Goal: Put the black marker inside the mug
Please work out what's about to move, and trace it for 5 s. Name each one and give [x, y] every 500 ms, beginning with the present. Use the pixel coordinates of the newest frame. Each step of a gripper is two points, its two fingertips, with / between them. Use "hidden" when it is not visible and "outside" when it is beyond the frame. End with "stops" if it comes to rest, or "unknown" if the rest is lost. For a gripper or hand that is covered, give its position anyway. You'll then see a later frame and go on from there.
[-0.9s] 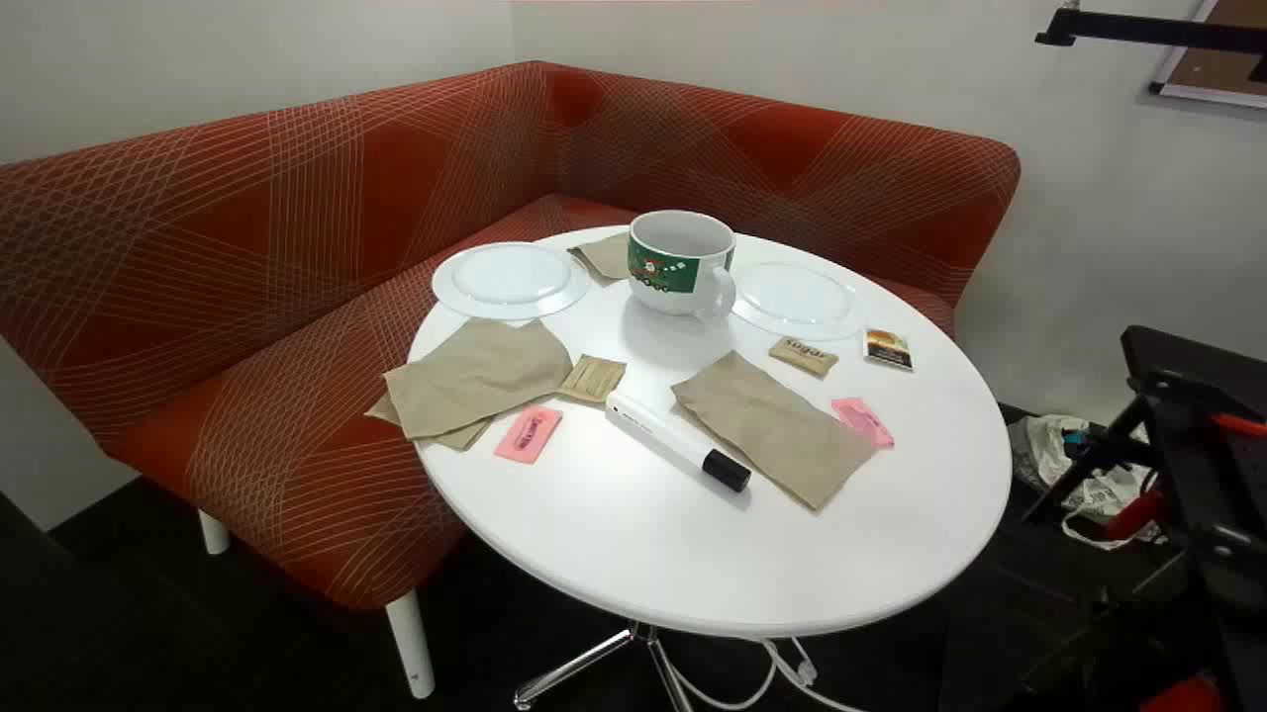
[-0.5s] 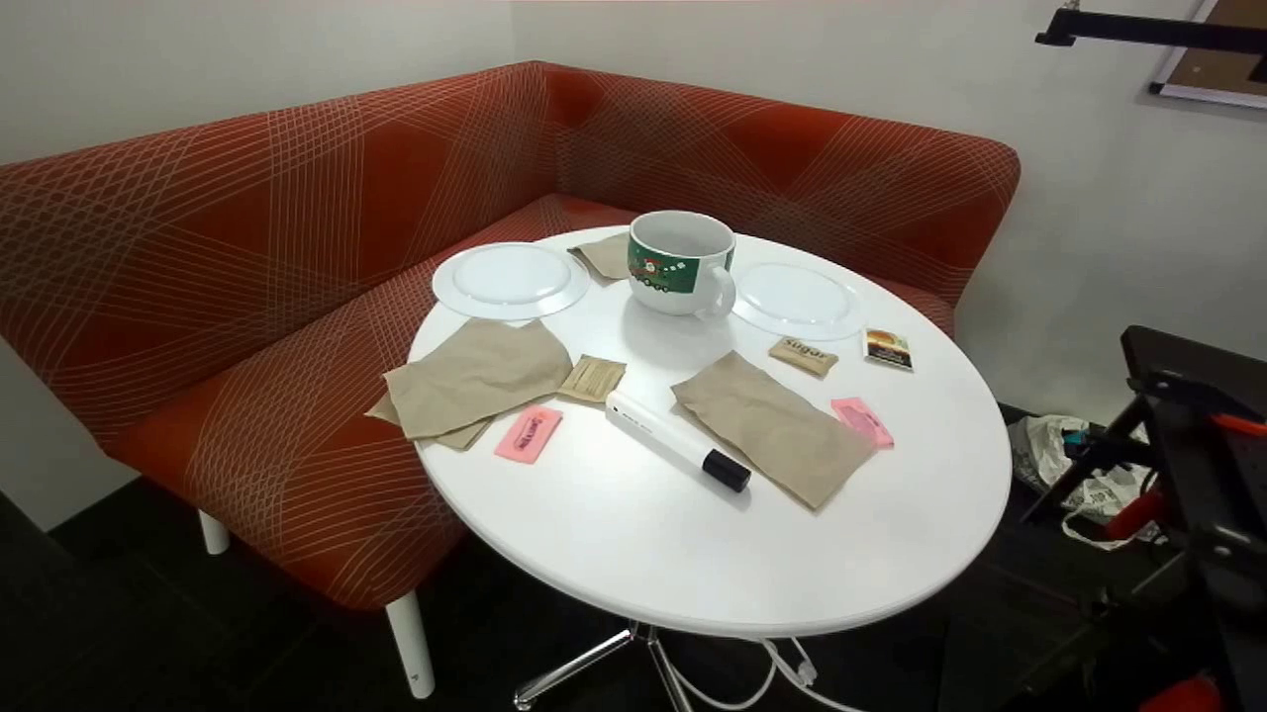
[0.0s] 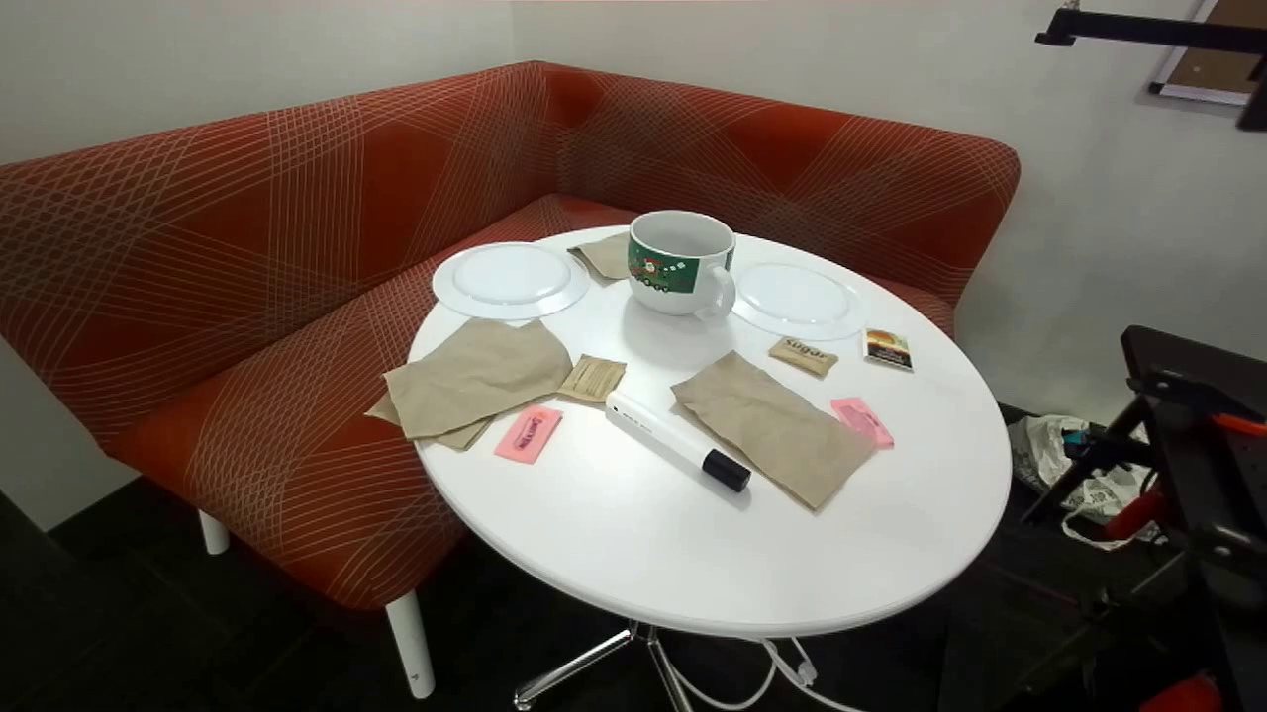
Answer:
white marker with black cap: [677, 441] [677, 441] [677, 441] [677, 441] [677, 441] [677, 441] [677, 441] [675, 442] [673, 443] [655, 361] [674, 171]
gripper: [1261, 129]/outside [969, 172]/[950, 207] [814, 227]/[753, 272] [755, 325]/[692, 384] [720, 394]/[662, 458] [694, 386]/[634, 441] [688, 385]/[628, 436] [680, 409]/[644, 440] [668, 426]/[655, 437] [651, 356]/[635, 366] [674, 153]/[653, 155]

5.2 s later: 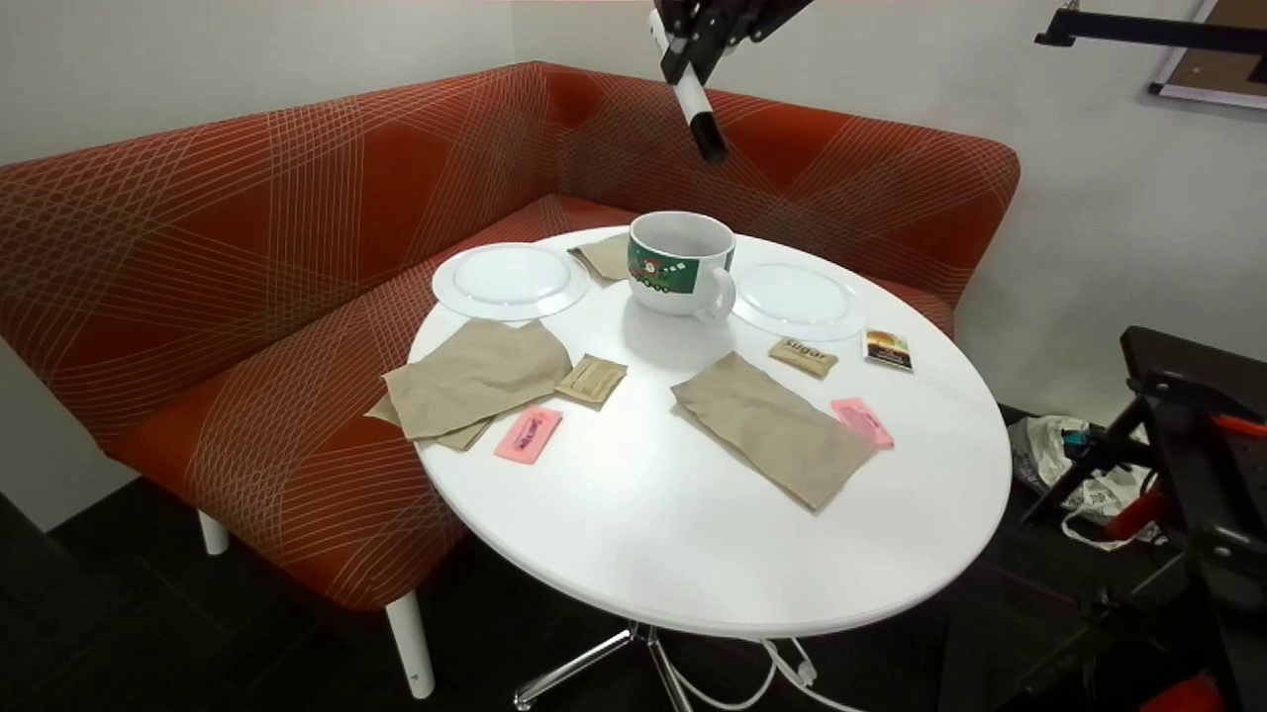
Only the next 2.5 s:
white marker with black cap: [685, 85] [715, 67] [702, 115] [687, 169] [682, 196] [693, 245]
gripper: [690, 74]/[669, 72] [718, 43]/[699, 42] [707, 102]/[689, 102] [691, 153]/[673, 154] [688, 164]/[660, 165] [706, 155]/[634, 157]

